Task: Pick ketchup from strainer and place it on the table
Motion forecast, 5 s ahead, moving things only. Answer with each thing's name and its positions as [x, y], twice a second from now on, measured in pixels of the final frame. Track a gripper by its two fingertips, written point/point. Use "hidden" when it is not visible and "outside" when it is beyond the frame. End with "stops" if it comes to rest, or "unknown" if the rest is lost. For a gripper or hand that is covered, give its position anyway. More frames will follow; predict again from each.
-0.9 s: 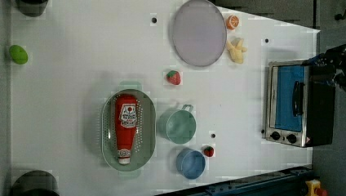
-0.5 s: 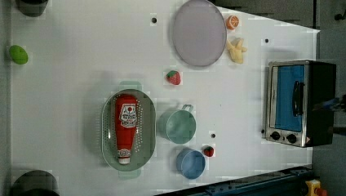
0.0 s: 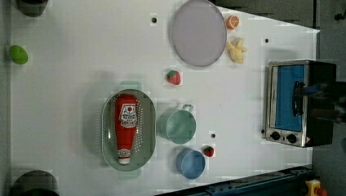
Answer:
red ketchup bottle: [126, 126] [126, 126] [126, 126] [126, 126] [126, 125] [125, 124] [128, 133] [145, 139] [182, 120] [240, 87] [282, 79]
black robot gripper: [296, 92]/[310, 114] [199, 111]/[197, 115] [145, 132]/[144, 136] [132, 132]/[131, 136] [122, 131]/[122, 134] [118, 125]/[119, 130] [121, 131]/[121, 135] [135, 134]/[135, 139] [171, 117]/[171, 122] [229, 83]/[228, 86] [274, 73]/[278, 76]

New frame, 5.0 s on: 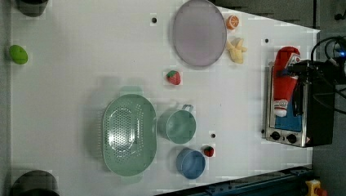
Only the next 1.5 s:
red ketchup bottle: [285, 79] [263, 87] [240, 96] [228, 101]
black robot gripper: [278, 73]/[282, 75] [256, 82]/[261, 85] [234, 92]/[240, 94] [222, 97]/[228, 100]

